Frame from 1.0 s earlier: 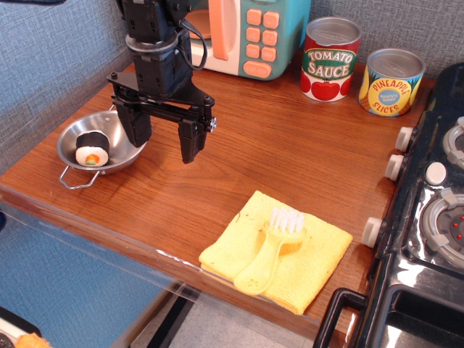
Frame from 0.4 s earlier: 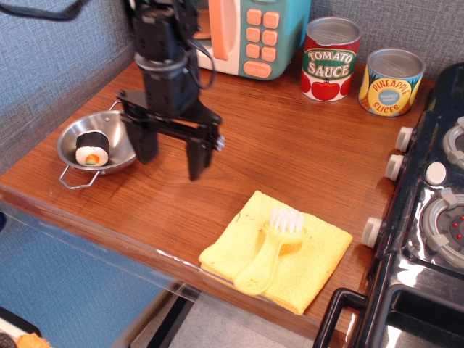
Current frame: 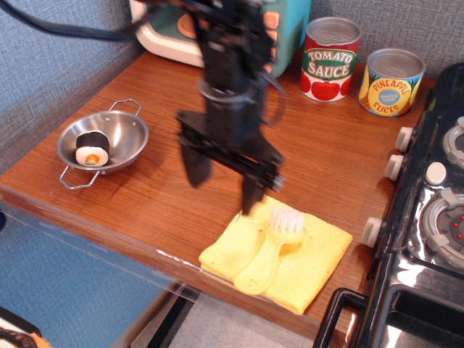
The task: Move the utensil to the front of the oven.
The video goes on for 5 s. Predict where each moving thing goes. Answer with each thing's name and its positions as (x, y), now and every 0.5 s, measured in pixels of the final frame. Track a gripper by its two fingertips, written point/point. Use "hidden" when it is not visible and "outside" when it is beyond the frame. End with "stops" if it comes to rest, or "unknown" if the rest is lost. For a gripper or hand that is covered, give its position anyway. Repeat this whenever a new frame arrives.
yellow brush with white bristles: (270, 250) (270, 250) (270, 250) (271, 251) (273, 247) (250, 169) (201, 93) (158, 67) (133, 73) (129, 81) (130, 85)
black robot gripper: (196, 186)/(246, 214) (231, 215)/(283, 253) (240, 244)/(293, 278) (244, 252)/(293, 282) (256, 257)/(283, 273) (229, 177)/(256, 188) (184, 100)/(207, 108) (144, 76)/(166, 83) (118, 83)/(138, 88) (113, 86)/(135, 95) (107, 78)/(144, 91)

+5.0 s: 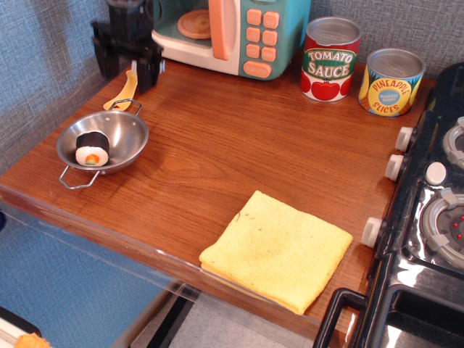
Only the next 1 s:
black robot gripper: (107, 78)/(144, 91) (136, 55)/(179, 67) (166, 107)/(210, 126)

